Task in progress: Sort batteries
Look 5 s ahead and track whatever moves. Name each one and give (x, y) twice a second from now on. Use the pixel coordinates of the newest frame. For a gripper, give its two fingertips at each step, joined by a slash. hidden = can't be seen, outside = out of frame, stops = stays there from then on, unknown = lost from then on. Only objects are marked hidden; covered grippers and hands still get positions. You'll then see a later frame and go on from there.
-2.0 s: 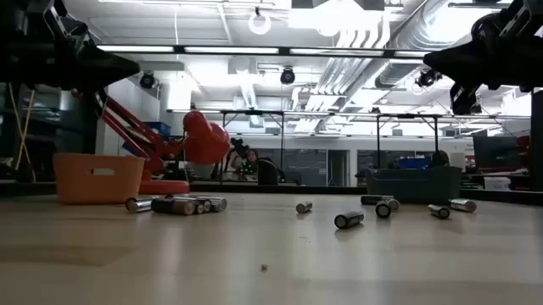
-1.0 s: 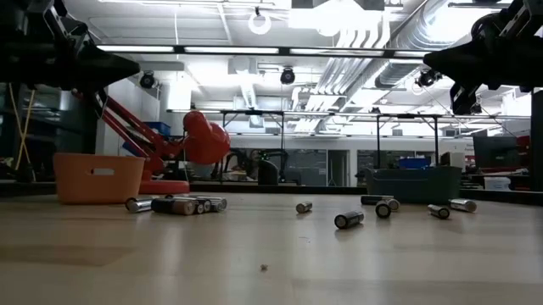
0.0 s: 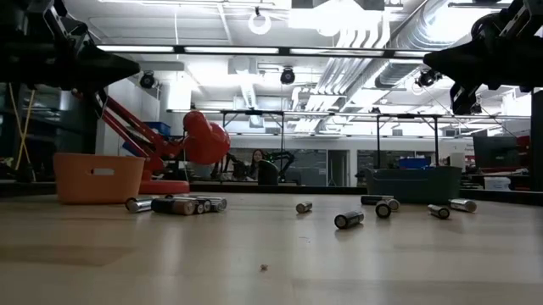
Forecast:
silver battery: (463, 205) (463, 205) (463, 205) (463, 205) (463, 205) (463, 205) (463, 205) (455, 192) (435, 158) (415, 124) hidden
robot's left gripper: (139, 70)/(139, 70) (140, 66)/(140, 66) outside outside outside outside outside outside outside outside outside
robot's right gripper: (423, 62)/(423, 62) (423, 62)/(423, 62) (423, 62)/(423, 62) (424, 37)/(424, 37) outside (391, 74)/(391, 74) (459, 167)/(482, 173) (432, 205)/(460, 210) (454, 217)/(465, 216) (410, 133)/(412, 133) (395, 124)/(409, 124)

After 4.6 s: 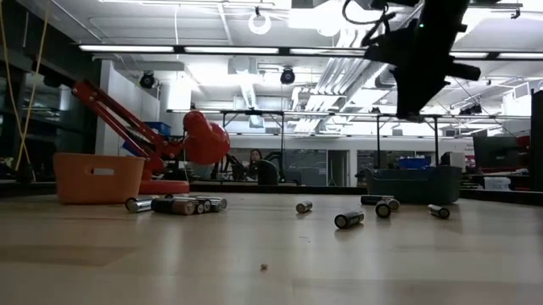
black and copper battery: (173, 207) (173, 207) (173, 207) (173, 207) (173, 207) (173, 207) (173, 207) (173, 207) (173, 207) (167, 207) (134, 211)
slim black and silver battery: (187, 208) (187, 208) (187, 208) (187, 208) (187, 208) (187, 208) (187, 208) (187, 208) (187, 208) (183, 208) (162, 211)
black and silver battery: (192, 205) (192, 205) (192, 205) (192, 205) (192, 205) (192, 205) (192, 205) (192, 205) (192, 205) (188, 206) (169, 208)
robot's left gripper: outside outside outside outside outside outside (215, 30)/(214, 21) (217, 150)/(202, 149) (221, 188)/(205, 193) (217, 192)/(198, 197) (219, 209)/(203, 215)
robot's right gripper: (404, 119)/(406, 120) (394, 124)/(410, 125) (386, 156)/(408, 161) (389, 223)/(412, 222) (400, 140)/(403, 140) (409, 138)/(424, 135) (394, 137)/(410, 135) (418, 106)/(435, 110) (420, 95)/(438, 101) stops

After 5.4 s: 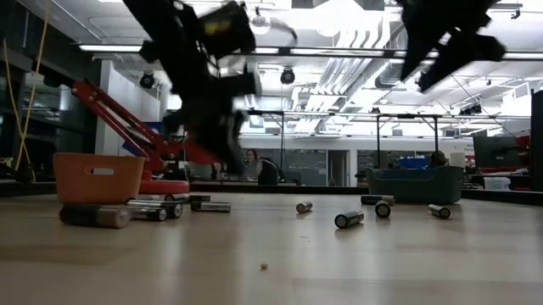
slim copper-tipped battery: (304, 207) (304, 207) (304, 207) (304, 207) (304, 207) (304, 207) (304, 207) (312, 207) (351, 206) (382, 205) (406, 204)
black and copper battery: (95, 216) (109, 214) (123, 212) (137, 211) (139, 211) (139, 211) (141, 211) (164, 192) (244, 99) (346, 95) hidden
slim black and silver battery: (142, 213) (146, 212) (149, 212) (158, 211) (160, 211) (160, 211) (163, 210) (185, 208) (220, 205) (243, 204) (257, 204)
black and silver battery: (155, 209) (159, 209) (162, 208) (165, 208) (165, 208) (165, 208) (168, 207) (185, 205) (214, 205) (233, 205) (245, 205)
slim black and silver battery: (210, 207) (211, 207) (212, 207) (212, 207) (212, 207) (212, 207) (213, 207) (233, 209) (324, 206) (377, 205) (396, 203)
robot's left gripper: (244, 170)/(242, 171) (343, 90)/(344, 90) (397, 134)/(406, 134) (339, 77)/(344, 65) (174, 125)/(148, 115) (145, 182)/(111, 185) (135, 207)/(103, 212) (113, 214)/(109, 215) (209, 76)/(207, 74) (361, 107)/(363, 106) (370, 118)/(381, 114)
robot's right gripper: (399, 80)/(417, 91) outside/(389, 12) outside outside outside outside outside outside outside outside outside

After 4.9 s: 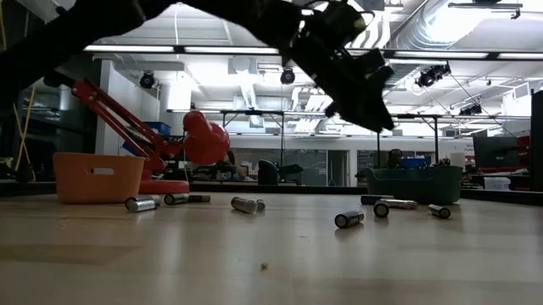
slim copper-tipped battery: (402, 204) (421, 203) (433, 203) (438, 203) (439, 203) (435, 203) (439, 203) (441, 203) (441, 203) (442, 203) hidden
slim black and silver battery: (394, 203) (407, 203) (406, 203) (406, 203) (404, 204) stops
dark green basket: (414, 185) (414, 185) (414, 185) (414, 185) (414, 185) (414, 185) (414, 185) (410, 185) (404, 184) (398, 184) (397, 184)
robot's left gripper: (382, 127)/(393, 124) (322, 80)/(327, 66) (243, 31)/(248, 10) (236, 23)/(241, 3) outside outside outside stops
robot's right gripper: outside (393, 5)/(406, 17) (374, 163)/(385, 165) (374, 206)/(383, 204) (373, 142)/(375, 142) (401, 155)/(414, 154) (444, 153)/(460, 152) (443, 185)/(459, 179) (415, 189)/(433, 182) (433, 212)/(451, 209) (419, 195)/(421, 195)

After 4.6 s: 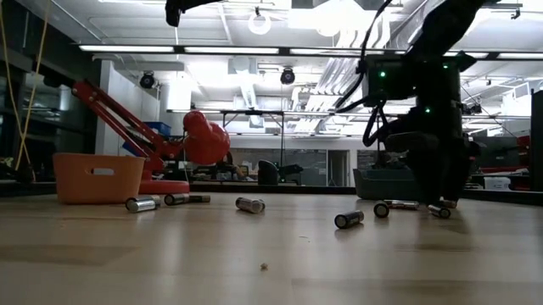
slim black and silver battery: (439, 211) (439, 211) (439, 211) (439, 211) (439, 211) (461, 195) hidden hidden hidden hidden hidden
black and silver battery: (381, 209) (381, 209) (381, 209) (381, 209) (381, 209) (381, 209) (381, 209) (381, 209) (381, 209) (387, 188) (395, 160)
robot's left gripper: outside outside outside outside outside outside outside (228, 2)/outside (226, 8)/outside (222, 15)/outside (222, 18)/outside
robot's right gripper: (434, 216)/(452, 213) (398, 167)/(399, 167) (398, 157)/(405, 157) (424, 152)/(447, 158) (419, 210)/(460, 215) (450, 196)/(454, 196) (400, 131)/(405, 131) (374, 126)/(392, 133) (358, 160)/(390, 176) (368, 224)/(401, 228) (404, 145)/(407, 145)

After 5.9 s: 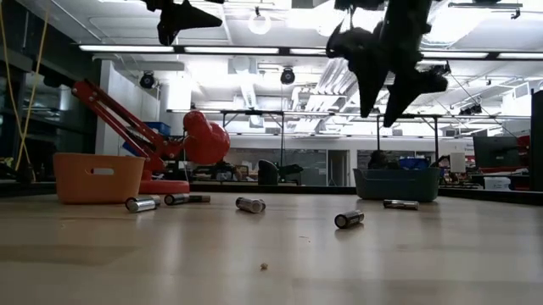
black and silver battery: (176, 199) (176, 199) (176, 199) (176, 199) (176, 199) (176, 199) (200, 182) (260, 140) (298, 82) (287, 27) (265, 18)
black and copper battery: (194, 199) (194, 199) (194, 199) (194, 199) (194, 199) (194, 199) (193, 200) (191, 201) (194, 202) (204, 204) (210, 205)
robot's left gripper: (221, 22)/(224, 2) (221, 19)/outside (216, 26)/(216, 4) (214, 31)/(213, 10) (209, 46)/(212, 27) (198, 139)/(201, 134) (193, 195)/(196, 198) (240, 179)/(240, 179) (314, 88)/(315, 88) outside (259, 42)/(259, 42)
robot's right gripper: (365, 119)/(387, 128) (339, 191)/(385, 207) (376, 245)/(394, 246) (420, 109)/(421, 108) (395, 130)/(410, 133) (376, 119)/(393, 125) (376, 118)/(393, 124) (386, 104)/(404, 111) (435, 131)/(445, 131) (417, 171)/(417, 171) (378, 186)/(378, 186)

